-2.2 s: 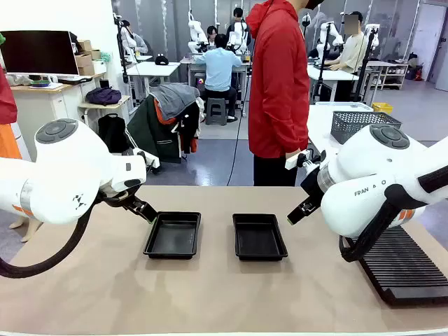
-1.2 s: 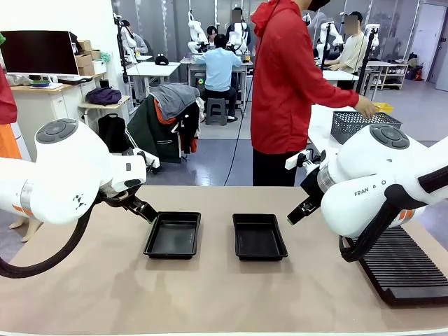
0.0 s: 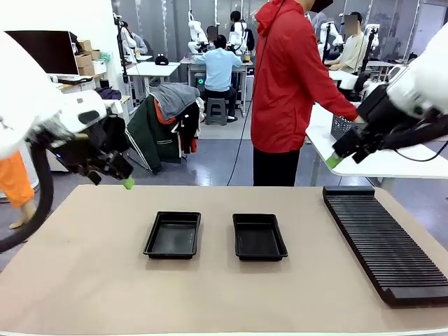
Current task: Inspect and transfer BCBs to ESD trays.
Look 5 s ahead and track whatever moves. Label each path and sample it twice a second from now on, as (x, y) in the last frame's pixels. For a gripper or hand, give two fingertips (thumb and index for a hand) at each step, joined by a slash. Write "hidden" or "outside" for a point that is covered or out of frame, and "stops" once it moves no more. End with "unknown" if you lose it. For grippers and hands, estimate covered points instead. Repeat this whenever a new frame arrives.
green perforated circuit board: hidden (364, 82) (359, 77) (356, 75) (356, 76) stops
hand on the left: (366, 124)/(370, 127) (372, 88)/(376, 93) (364, 71)/(367, 76) (354, 73)/(356, 79) (346, 80)/(348, 86) (345, 80)/(347, 86) (348, 76)/(350, 80) (352, 75)/(355, 78) stops
hand on the right: outside outside (351, 69)/(359, 65) (350, 71)/(360, 67) (347, 75)/(362, 69) (346, 75)/(360, 70) (345, 72)/(356, 72) (343, 72)/(350, 72) stops
robot's left gripper: (130, 186)/(101, 182) (110, 151)/(78, 156) (109, 137)/(78, 150) (110, 135)/(76, 149) (107, 134)/(71, 150) (101, 131)/(61, 144) (98, 130)/(55, 142) (100, 119)/(56, 126) (102, 115)/(60, 119) stops
robot's right gripper: (354, 161)/(330, 165) (384, 152)/(362, 141) (409, 149)/(389, 129) (422, 143)/(403, 120) (439, 129)/(419, 105) outside/(434, 99) outside/(444, 93) outside/(447, 96) stops

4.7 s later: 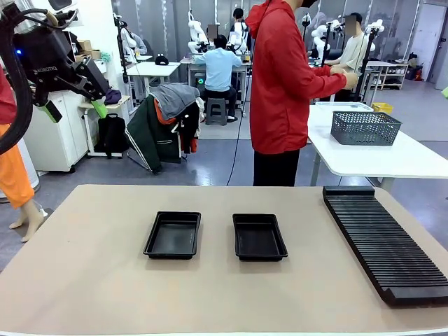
green perforated circuit board: (354, 76) (353, 79) (353, 82) (351, 81) (348, 81) (348, 81) (348, 81) (348, 81) (343, 77) (341, 80) (357, 110)
hand on the left: (355, 74)/(358, 78) (353, 76)/(356, 81) (351, 78)/(354, 84) (351, 78)/(354, 84) (351, 78)/(354, 84) (352, 79)/(354, 84) (352, 80)/(354, 84) (352, 80)/(354, 85) (343, 74)/(347, 82) (327, 76)/(332, 87) (291, 115)/(291, 124)
hand on the right: (341, 71)/(348, 72) (341, 72)/(349, 73) (342, 74)/(350, 75) (341, 78)/(347, 77) (340, 82)/(345, 79) (339, 83)/(344, 80) (339, 83)/(344, 81) (339, 84)/(344, 81) (337, 76)/(343, 75) (340, 74)/(346, 74) (358, 102)/(364, 104)

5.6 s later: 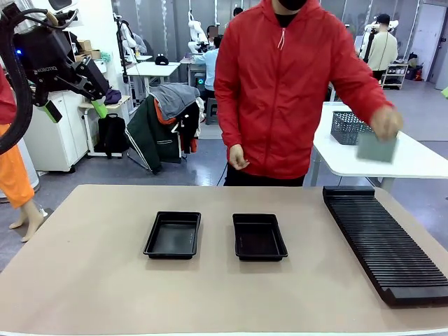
green perforated circuit board: (377, 146) (380, 177) (384, 207) (387, 237) stops
hand on the left: (248, 162)/(241, 168) (242, 164)/(237, 170) (237, 166)/(233, 171) (231, 168)/(229, 173) (224, 177)/(221, 182) (236, 180)/(233, 184) (263, 169)/(260, 174) (309, 141)/(307, 146) (366, 103)/(368, 106) (358, 125)/(364, 128) (358, 124)/(363, 127)
hand on the right: (380, 136)/(386, 139) (389, 155)/(397, 158) (399, 173)/(407, 177) (408, 191)/(418, 197) (327, 152)/(333, 157) (309, 146)/(313, 150) (297, 146)/(300, 150) outside outside outside outside
robot's right gripper: outside/(445, 97) outside/(445, 97) outside/(445, 97) outside/(445, 97) outside/(445, 97) outside/(445, 97) outside/(439, 115) (436, 139)/(435, 154) (415, 169)/(431, 193) (401, 192)/(419, 217) (389, 207)/(404, 230)

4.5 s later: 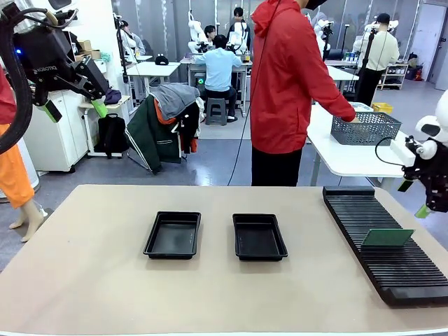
green perforated circuit board: (387, 237) (387, 237) (387, 237) (387, 237) (387, 237) (387, 237) (387, 237) (387, 237) (387, 237) (385, 236) (396, 217)
green perforated circuit board: hidden hidden (365, 107) (359, 87) (357, 81) (358, 83) (358, 81) (354, 86) stops
hand on the left: (358, 125)/(364, 128) (358, 124)/(363, 127) (371, 109)/(376, 112) (367, 83)/(371, 88) (363, 75)/(368, 82) (352, 90)/(356, 96) (340, 90)/(343, 95) (349, 83)/(353, 87) (351, 85)/(353, 89) stops
hand on the right: outside outside outside (349, 72)/(359, 69) (350, 73)/(362, 70) (348, 83)/(363, 76) (346, 83)/(362, 74) (342, 81)/(349, 81) (341, 81)/(348, 82) (340, 81)/(347, 82) outside
robot's right gripper: (401, 192)/(419, 217) (389, 207)/(404, 230) (383, 216)/(398, 239) (383, 216)/(396, 240) (382, 216)/(395, 240) (386, 218)/(398, 241) (389, 226)/(399, 244) (390, 229)/(397, 242) (388, 232)/(393, 240) (388, 236)/(389, 238) (390, 237)/(391, 238)

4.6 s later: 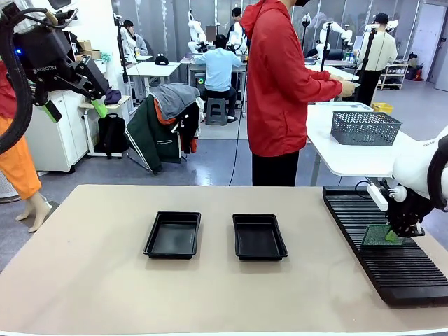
green perforated circuit board: (385, 235) (399, 212) (413, 189) (426, 167) (437, 149) (445, 135) (445, 135) (445, 137) (441, 151) (423, 179) (400, 192)
green perforated circuit board: (352, 85) (353, 84) (354, 83) (354, 82) (350, 81) (342, 85) (325, 103) (333, 128) (370, 162) (382, 213) (378, 220)
hand on the left: (352, 84)/(355, 88) (353, 84)/(354, 89) (354, 85)/(354, 90) (354, 84)/(353, 91) (349, 81)/(351, 89) (341, 82)/(343, 91) (312, 109)/(310, 115) (265, 146)/(263, 154) (248, 157)/(251, 163) (247, 163)/(251, 168) (247, 164)/(250, 169)
hand on the right: (339, 81)/(346, 82) outside outside outside outside (327, 81)/(333, 82) (325, 97)/(329, 100) (336, 119)/(341, 122) (370, 151)/(376, 156) (381, 202)/(387, 207) (379, 209)/(384, 214)
robot's right gripper: (388, 236)/(389, 238) (391, 235)/(392, 236) (400, 214)/(401, 214) (434, 164)/(435, 165) outside outside outside outside outside (432, 185)/(432, 186) (399, 199)/(399, 200)

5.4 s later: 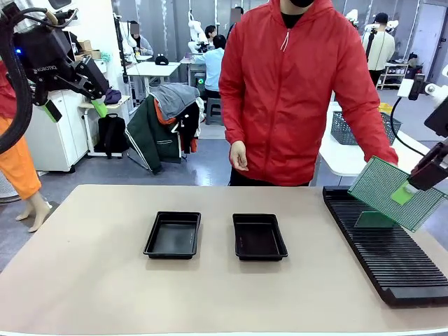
green perforated circuit board: (398, 194) (399, 193) (399, 193) (328, 190) (265, 192) (226, 200) (202, 211) (178, 222) (169, 228) (170, 235) (170, 236)
hand on the left: (246, 165)/(247, 170) (242, 172)/(239, 178) (245, 175)/(243, 181) (291, 147)/(291, 154) outside outside outside outside outside outside outside
hand on the right: (382, 201)/(387, 207) (330, 152)/(338, 160) (320, 146)/(327, 153) outside outside outside outside outside outside outside outside
robot's right gripper: (398, 201)/(398, 202) (399, 201)/(399, 201) (398, 201)/(398, 201) (331, 197)/(331, 197) (257, 195)/(257, 195) (206, 206)/(205, 205) (175, 211)/(174, 210) (168, 223)/(168, 222) (169, 227)/(168, 227) (169, 233)/(169, 233) (170, 234)/(169, 233)

